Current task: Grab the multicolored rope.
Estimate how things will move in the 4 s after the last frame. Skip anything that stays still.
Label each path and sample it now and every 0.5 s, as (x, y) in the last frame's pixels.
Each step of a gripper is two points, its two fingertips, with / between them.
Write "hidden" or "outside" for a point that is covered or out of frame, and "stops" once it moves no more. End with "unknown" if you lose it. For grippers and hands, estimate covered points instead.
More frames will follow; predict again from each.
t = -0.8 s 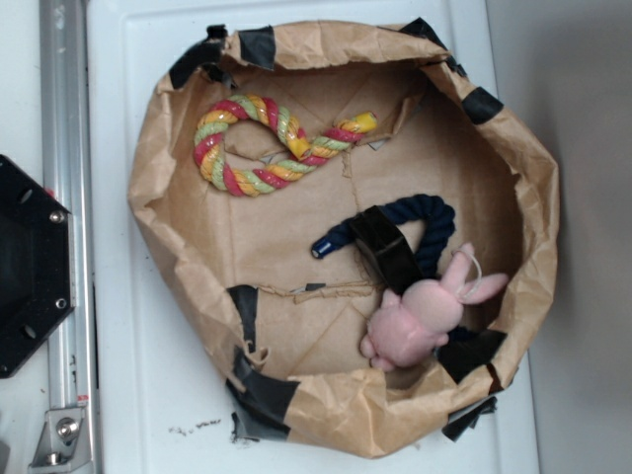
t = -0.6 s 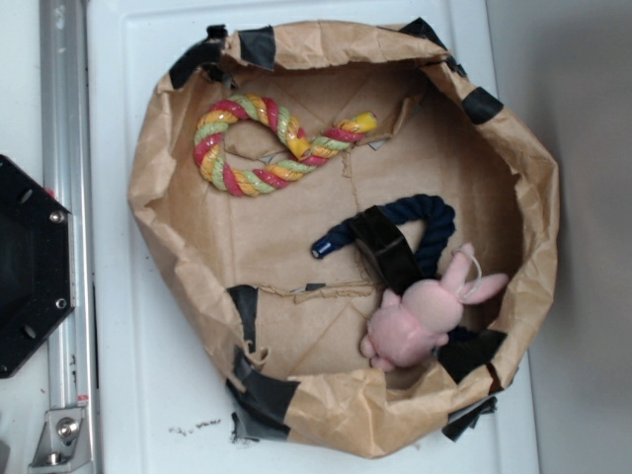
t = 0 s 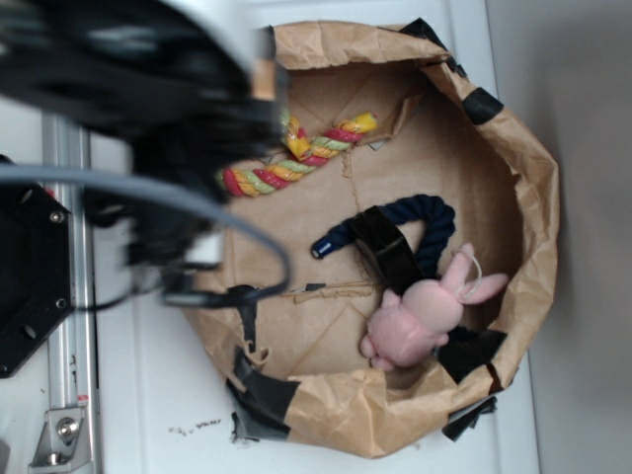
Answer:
multicolored twisted rope: (273, 148) (273, 148) (273, 148) (273, 148) (272, 149) (272, 154) (274, 159) (275, 165) (278, 173)
black robot gripper: (265, 91)/(219, 186) (359, 115)/(321, 166) (338, 110)/(305, 160) (316, 106)/(289, 155) (301, 106)/(277, 154) (292, 121)/(276, 152) (291, 130)/(278, 152) (293, 135)/(281, 155) (298, 141)/(285, 162)

